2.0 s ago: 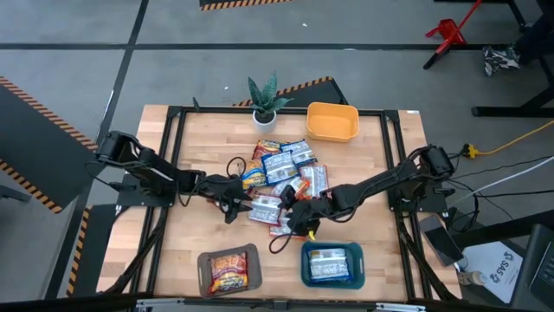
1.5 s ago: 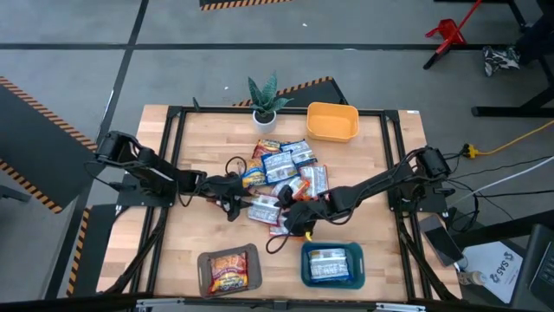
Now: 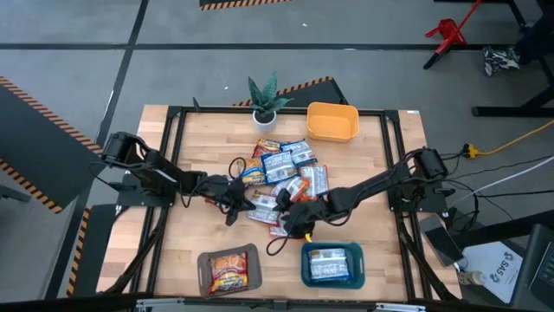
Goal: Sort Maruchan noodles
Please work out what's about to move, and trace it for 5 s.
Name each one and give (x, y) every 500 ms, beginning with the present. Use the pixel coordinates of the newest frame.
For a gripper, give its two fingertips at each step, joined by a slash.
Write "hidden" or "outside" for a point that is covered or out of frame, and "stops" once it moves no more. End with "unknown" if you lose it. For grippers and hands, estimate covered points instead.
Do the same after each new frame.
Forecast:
red noodle packet: (264, 209) (264, 209) (263, 208) (263, 208) (263, 208) (264, 208) (264, 206) (264, 205) (263, 205) (258, 206) (255, 225)
robot's left gripper: (255, 209)/(255, 209) (253, 211)/(253, 211) (252, 213)/(252, 213) (251, 205)/(251, 205) (252, 206)/(252, 206) (252, 207)/(252, 207) (252, 207)/(252, 207) (252, 207)/(252, 207) (252, 207)/(252, 207) (251, 211)/(251, 211) (237, 217)/(237, 217)
robot's right gripper: (281, 217)/(274, 209) (280, 214)/(273, 207) (280, 213)/(273, 206) (280, 213)/(273, 206) (280, 213)/(273, 205) (281, 212)/(275, 205) (279, 215)/(271, 209) (271, 209)/(264, 203) (271, 207)/(263, 202) (268, 205)/(265, 203) (262, 220)/(258, 218)

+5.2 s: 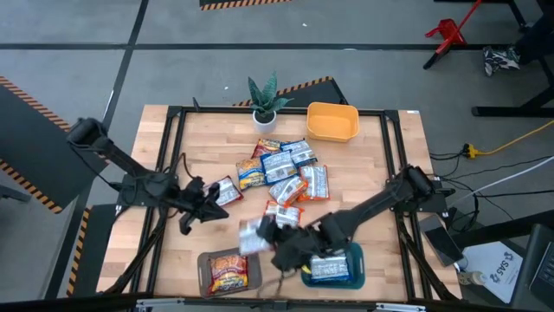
red noodle packet: (255, 236) (257, 263) (254, 263) (258, 263) (257, 259) (259, 261) (259, 262) (257, 267) (256, 270) stops
robot's left gripper: (228, 216)/(228, 216) (227, 220)/(227, 220) (228, 220)/(228, 220) (229, 218)/(229, 218) (230, 217)/(230, 217) (230, 218)/(230, 218) (231, 215)/(231, 215) (231, 215)/(231, 215) (231, 215)/(231, 215) (232, 194)/(232, 194) (211, 183)/(211, 183)
robot's right gripper: (264, 237)/(260, 235) (264, 259)/(260, 259) (263, 259)/(258, 261) (264, 256)/(260, 258) (264, 256)/(259, 257) (267, 257)/(262, 259) (267, 257)/(263, 258) (266, 258)/(258, 259) (265, 248)/(253, 247) (260, 217)/(253, 205) (245, 203)/(241, 189)

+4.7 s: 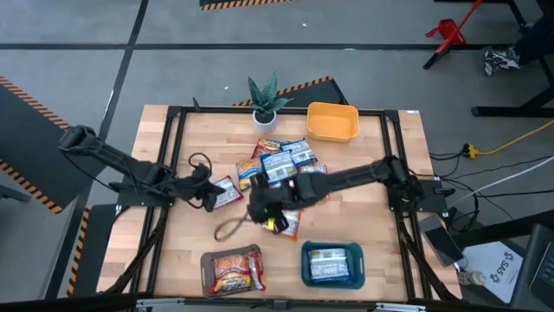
red noodle packet: (223, 192) (220, 192) (222, 193) (226, 195) (231, 197) (229, 198) (231, 198) (235, 198) stops
robot's left gripper: (226, 190)/(226, 190) (207, 186)/(207, 186) (211, 191)/(211, 191) (210, 195)/(210, 195) (219, 195)/(219, 195) stops
robot's right gripper: (258, 213)/(252, 198) (240, 202)/(236, 187) (237, 206)/(234, 192) (242, 205)/(238, 191) (246, 205)/(243, 191) (246, 206)/(242, 192) (246, 207)/(243, 193) (247, 207)/(243, 193) (253, 210)/(246, 198) (258, 210)/(251, 199) (252, 208)/(243, 200)

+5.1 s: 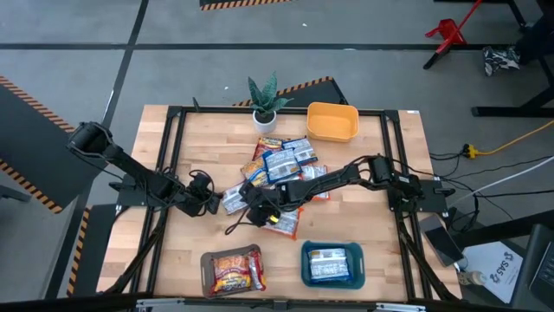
red noodle packet: (236, 198) (236, 197) (236, 196) (237, 192) (235, 195) (241, 201) (236, 235) (229, 261) (228, 265) (230, 267) (231, 270)
robot's left gripper: (218, 197)/(218, 197) (218, 197)/(218, 197) (219, 197)/(219, 197) (220, 197)/(220, 197) (224, 209)/(224, 209) (220, 215)/(220, 215) (216, 204)/(216, 204) (216, 201)/(216, 201) stops
robot's right gripper: (252, 209)/(243, 200) (263, 201)/(254, 194) (256, 201)/(246, 195) (253, 194)/(249, 192) (250, 194)/(249, 193) (251, 201)/(251, 201) (254, 234)/(254, 234) (244, 267)/(244, 267) (241, 261)/(241, 261) (242, 264)/(242, 264) (243, 267)/(243, 266)

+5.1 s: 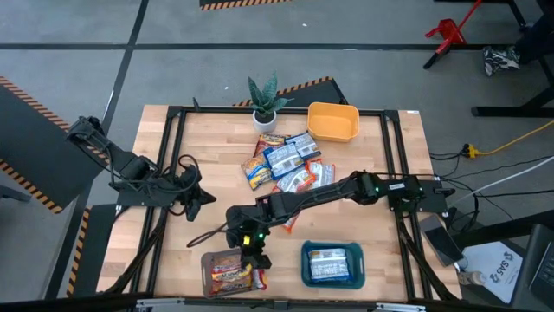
robot's left gripper: (216, 199)/(216, 199) (216, 199)/(216, 199) (216, 199)/(216, 199) (216, 198)/(216, 198) (217, 198)/(217, 198) (217, 197)/(217, 197) (213, 198)/(213, 198) (222, 173)/(222, 173) (248, 166)/(248, 166) (266, 164)/(266, 164) (270, 172)/(270, 172)
robot's right gripper: (242, 268)/(242, 268) (243, 270)/(243, 269) (238, 264)/(236, 258) (231, 250)/(230, 244) (234, 257)/(234, 256) (235, 263)/(234, 263) (239, 240)/(239, 240) (296, 168)/(296, 167) (304, 150)/(314, 135) (293, 146)/(305, 137) (294, 148)/(306, 141)

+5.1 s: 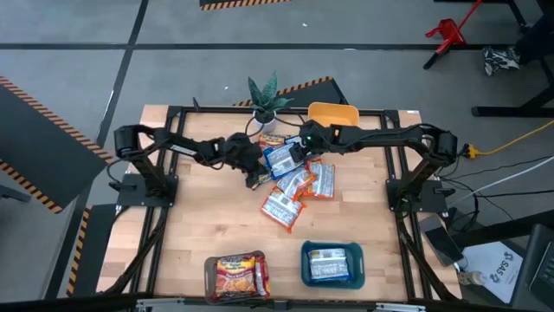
blue noodle packet: (283, 160) (283, 161) (282, 162) (281, 161) (283, 165) (297, 195) (310, 225) (318, 239) (326, 253) (338, 265) (351, 270)
robot's left gripper: (269, 172)/(269, 172) (275, 165)/(275, 165) (275, 171)/(275, 171) (274, 171)/(274, 171) (269, 166)/(269, 166) (255, 155)/(255, 155) (250, 150)/(250, 150) (249, 147)/(249, 147) (248, 142)/(248, 142) stops
robot's right gripper: (293, 148)/(305, 142) (292, 149)/(304, 142) (284, 158)/(294, 151) (282, 163)/(289, 158) (282, 156)/(285, 154) (301, 189)/(302, 185) (320, 230)/(320, 227) (331, 262)/(331, 260) (333, 261)/(333, 259) (340, 271)/(339, 270) (358, 272)/(357, 271)

